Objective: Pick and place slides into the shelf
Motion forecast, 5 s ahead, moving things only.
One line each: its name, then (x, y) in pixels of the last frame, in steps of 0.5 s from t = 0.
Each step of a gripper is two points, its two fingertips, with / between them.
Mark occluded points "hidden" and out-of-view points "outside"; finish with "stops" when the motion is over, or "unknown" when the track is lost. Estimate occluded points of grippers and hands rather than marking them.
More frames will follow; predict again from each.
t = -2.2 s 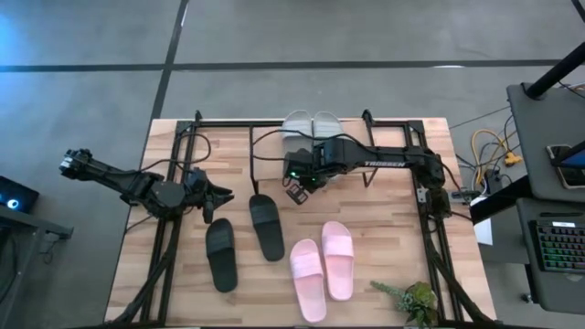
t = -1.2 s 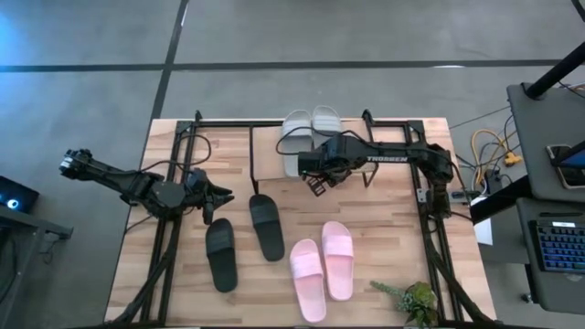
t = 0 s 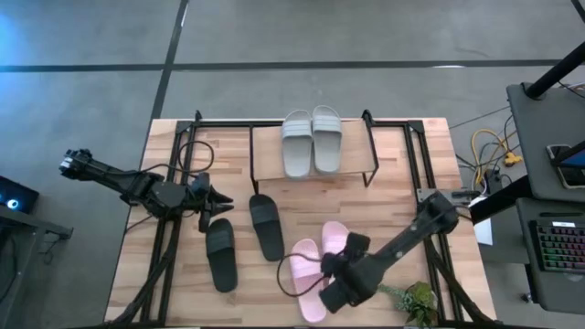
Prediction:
pink slide: (338, 260) (341, 252) (344, 244) (347, 231) (349, 220) stops
robot's left gripper: (232, 200)/(233, 205) (232, 200)/(233, 205) (233, 201)/(234, 206) (234, 202)/(235, 206) (236, 203)/(236, 207) (237, 200)/(238, 205) (238, 200)/(239, 205) (238, 208)/(238, 212) (236, 221)/(235, 225) stops
robot's right gripper: (344, 266)/(347, 255) (342, 257)/(345, 245) (342, 237)/(343, 234) (357, 212)/(358, 212) (352, 203)/(353, 202) (351, 205)/(353, 201) (348, 224)/(353, 215) (321, 277)/(328, 273) (320, 284)/(324, 276) (315, 286)/(319, 277) (314, 278)/(316, 268)

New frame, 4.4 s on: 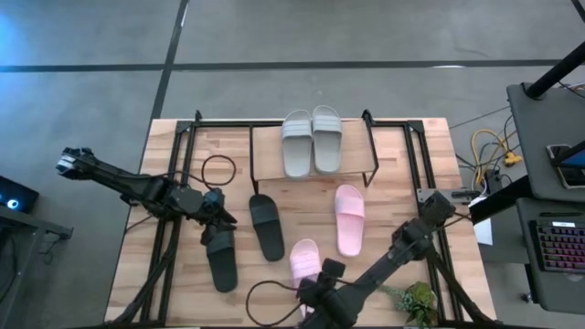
pink slide: (308, 280) (308, 280) (308, 280) (308, 277) (310, 266) (312, 255) (318, 241) (325, 233) stops
robot's right gripper: (315, 289)/(318, 280) (316, 281)/(318, 271) (313, 275)/(315, 266) (310, 279)/(310, 270) (309, 266)/(309, 263) (314, 243)/(314, 242) (326, 225)/(326, 225) (329, 221)/(329, 220) (331, 230)/(333, 222) (340, 240)/(348, 238) (383, 244)/(388, 245)

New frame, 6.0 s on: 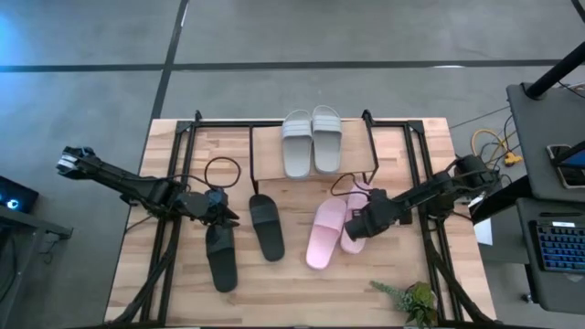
pink slide: (326, 233) (322, 236) (322, 236) (322, 236) (322, 236) (323, 223) (324, 220) (324, 220) (324, 220) (324, 220) (324, 215)
robot's right gripper: (379, 215)/(383, 214) (370, 209)/(373, 209) (383, 204)/(387, 205) (343, 237)/(346, 237) (322, 241)/(325, 240) (322, 216)/(325, 216) (331, 247)/(333, 246) (343, 252)/(346, 252) (358, 245)/(361, 245) (324, 266)/(327, 265) (321, 254)/(323, 254)

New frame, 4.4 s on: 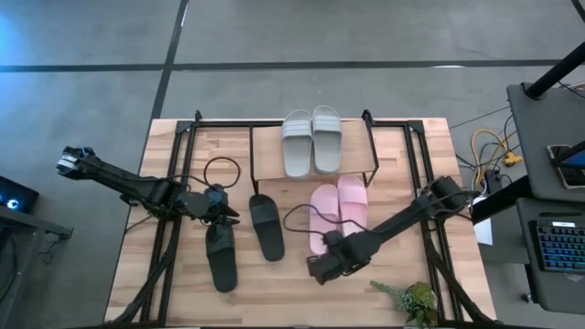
black slide: (267, 227) (267, 227) (267, 227) (267, 227) (267, 227) (267, 227) (267, 227) (267, 227) (272, 223) (285, 219) (294, 217)
robot's left gripper: (240, 215)/(240, 220) (240, 215)/(240, 220) (239, 215)/(240, 220) (226, 237)/(225, 242) (231, 244)/(231, 248) (228, 255)/(229, 259) (225, 262)/(225, 266) (223, 257)/(223, 261) stops
robot's right gripper: (328, 265)/(331, 264) (319, 258)/(322, 257) (316, 261)/(319, 260) (302, 263)/(304, 261) (280, 222)/(282, 219) (277, 213)/(278, 200) (276, 225)/(275, 212) (265, 223)/(265, 210) (274, 211)/(274, 209) (297, 198)/(297, 198) (299, 207)/(300, 202)

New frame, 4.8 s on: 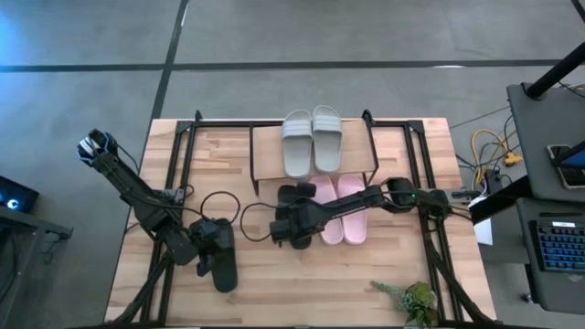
robot's left gripper: (225, 254)/(226, 258) (225, 254)/(226, 258) (225, 254)/(226, 258) (225, 253)/(226, 258) (225, 253)/(226, 258) (225, 253)/(226, 258) (220, 259)/(221, 264) (217, 245)/(217, 245) (204, 268)/(205, 269) (205, 257)/(210, 267) (210, 246)/(216, 255)
robot's right gripper: (299, 202)/(300, 201) (296, 212)/(298, 203) (280, 227)/(282, 219) (275, 227)/(275, 226) (267, 219)/(267, 219) (277, 216)/(277, 216) (260, 223)/(260, 223) (260, 222)/(260, 222) (262, 221)/(262, 220) (261, 215)/(261, 214) (268, 198)/(268, 197)

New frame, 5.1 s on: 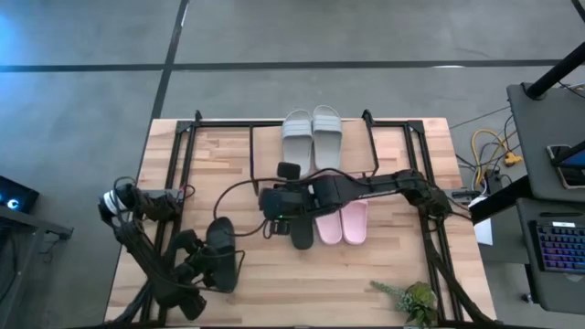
black slide: (222, 254) (229, 249) (252, 239) (268, 230) (276, 218) (276, 218) (276, 218) (276, 218) (276, 218) (276, 218) (274, 212)
robot's left gripper: (212, 243)/(218, 252) (230, 238)/(232, 241) (256, 228)/(256, 228) (273, 213)/(273, 214) (279, 202)/(280, 202) (279, 203)/(282, 209) (272, 225)/(274, 235) (268, 264)/(268, 265) (269, 258)/(269, 258) (276, 270)/(276, 270) (281, 255)/(281, 255)
robot's right gripper: (269, 196)/(269, 195) (281, 196)/(281, 196) (284, 194)/(284, 194) (294, 194)/(294, 194) (295, 198)/(295, 198) (295, 199)/(295, 199) (298, 199)/(298, 198) (299, 204)/(299, 204) (314, 221)/(314, 221) (338, 268)/(338, 268) (357, 289)/(357, 289)

